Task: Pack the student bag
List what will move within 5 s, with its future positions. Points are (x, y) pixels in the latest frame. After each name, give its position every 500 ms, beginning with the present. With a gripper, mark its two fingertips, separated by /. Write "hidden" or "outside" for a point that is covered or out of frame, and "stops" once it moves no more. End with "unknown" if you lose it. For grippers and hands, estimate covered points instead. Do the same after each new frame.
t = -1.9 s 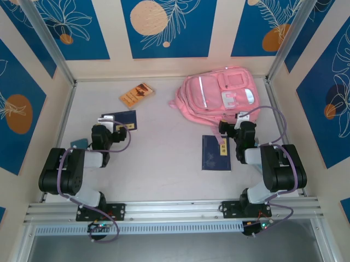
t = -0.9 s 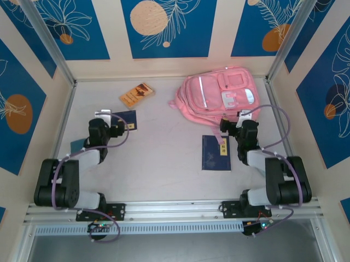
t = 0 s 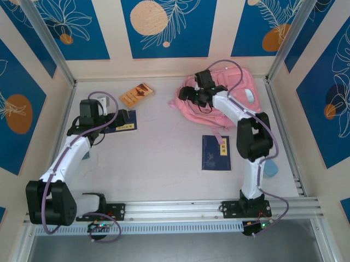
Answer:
pink backpack: (217, 97) (215, 100) (202, 111) (191, 120) (188, 120) (179, 122) (164, 127) (161, 128) stops
orange paperback book: (137, 96) (137, 96) (137, 96) (137, 96) (137, 96) (133, 96) (124, 96) stops
navy book with yellow label: (119, 122) (119, 122) (119, 122) (119, 122) (119, 122) (116, 122) (108, 124) stops
navy book with yellow label: (216, 153) (216, 153) (221, 159) (226, 165) stops
robot's left gripper: (108, 118)/(125, 115) (110, 122)/(127, 119) (117, 122)/(133, 119) (151, 123)/(163, 122) (169, 130)/(177, 129) (156, 141)/(164, 141) (144, 136)/(159, 139) (168, 136)/(182, 141) (169, 139)/(178, 143) (172, 134)/(179, 137) (175, 134)/(175, 134)
robot's right gripper: (182, 96)/(196, 100) (171, 100)/(183, 102) (160, 140)/(169, 138) (191, 129)/(203, 131) (209, 128)/(219, 136) (189, 123)/(199, 128) (188, 113)/(202, 120) (213, 123)/(228, 133) (215, 127)/(229, 138) (213, 126)/(226, 137) (210, 131)/(223, 140)

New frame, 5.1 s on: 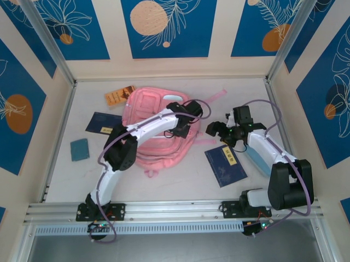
pink backpack: (161, 127) (161, 121) (161, 121) (162, 121) (162, 121) (163, 122) (163, 122) (163, 123) (166, 122) (172, 120) (176, 117)
robot's left gripper: (175, 131)/(175, 131) (166, 114)/(166, 114) (164, 112)/(164, 112) (164, 112)/(164, 112) (165, 109)/(165, 109) (165, 110)/(165, 110) (165, 110)/(165, 110) (166, 110)/(166, 110) (168, 111)/(168, 111) (181, 111)/(181, 111) (163, 111)/(174, 114)
robot's right gripper: (208, 132)/(220, 139) (198, 129)/(207, 131) (193, 125)/(199, 125) (190, 129)/(197, 130) (194, 134)/(199, 133) (193, 132)/(198, 132) (194, 132)/(196, 132) (191, 133)/(193, 133) (192, 135)/(192, 135) (185, 148)/(185, 148) (199, 138)/(199, 138)

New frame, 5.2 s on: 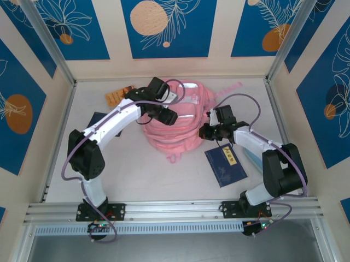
pink backpack: (177, 116) (177, 113) (178, 112) (180, 113) (182, 113) (184, 112) (185, 110) (185, 110) (184, 110) (183, 110) (181, 110)
robot's left gripper: (164, 115)/(173, 120) (174, 124)/(181, 132) (175, 118)/(181, 125) (178, 124)/(183, 130) (178, 128)/(180, 129) (174, 127)/(180, 129) (164, 125)/(174, 126) (185, 139)/(192, 141) (189, 139)/(194, 140) (188, 141)/(193, 142) (183, 141)/(189, 143)
robot's right gripper: (200, 133)/(200, 133) (200, 132)/(200, 132) (200, 132)/(200, 132) (200, 134)/(200, 134) (192, 143)/(192, 143) (188, 147)/(191, 147) (199, 136)/(208, 143) (205, 130)/(212, 140) (203, 127)/(207, 132) (202, 130)/(203, 131) (199, 124)/(199, 124)

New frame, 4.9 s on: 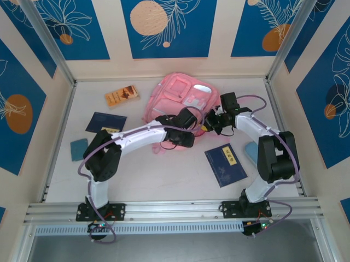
robot's left gripper: (184, 142)/(190, 143) (181, 139)/(189, 140) (181, 140)/(188, 141) (181, 138)/(184, 139) (179, 140)/(180, 140) (172, 141)/(172, 141) (158, 140)/(158, 140) (172, 142)/(178, 143) (172, 140)/(177, 141) (172, 139)/(173, 139) (166, 141)/(166, 141)
robot's right gripper: (200, 126)/(200, 126) (197, 123)/(197, 123) (195, 123)/(195, 123) (194, 122)/(194, 122) (196, 125)/(196, 125) (199, 127)/(199, 127) (206, 130)/(206, 130) (198, 124)/(198, 124) (196, 122)/(196, 122) (195, 121)/(195, 121) (206, 123)/(206, 124)

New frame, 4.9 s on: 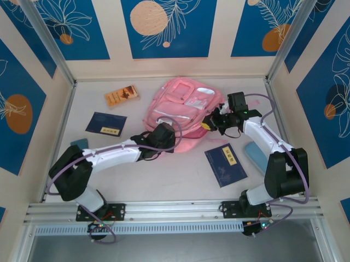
pink backpack: (184, 114) (190, 115) (193, 117) (195, 117) stops
robot's left gripper: (170, 140)/(170, 140) (169, 142)/(169, 142) (184, 146)/(184, 146) (185, 148)/(185, 148) (172, 146)/(172, 146) (165, 141)/(165, 141) (156, 134)/(156, 134) (153, 139)/(160, 140) (131, 140)/(142, 138) (124, 143)/(137, 140) (130, 143)/(142, 140)
robot's right gripper: (202, 123)/(202, 123) (207, 122)/(213, 130) (196, 140)/(205, 152) (193, 142)/(199, 152) (200, 147)/(202, 148) (204, 143)/(206, 145) (211, 142)/(215, 145) (202, 132)/(213, 136) (163, 134)/(172, 131) (168, 137)/(173, 134) (172, 135)/(172, 135)

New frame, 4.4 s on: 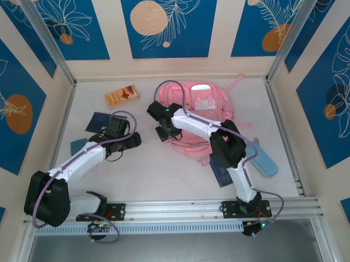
robot's left gripper: (124, 143)/(137, 140) (128, 143)/(140, 140) (150, 142)/(159, 142) (168, 141)/(175, 144) (174, 141)/(178, 144) (175, 140)/(175, 140) (173, 140)/(173, 140) (159, 140)/(162, 141) (153, 140)/(159, 141) (151, 139)/(159, 140) (154, 141)/(162, 143)
robot's right gripper: (166, 137)/(173, 133) (172, 136)/(172, 136) (172, 129)/(172, 129) (172, 127)/(172, 127) (172, 125)/(172, 125) (172, 123)/(172, 123) (181, 136)/(187, 135) (174, 145)/(180, 141) (177, 143)/(182, 139) (179, 143)/(181, 142) (180, 130)/(180, 130)

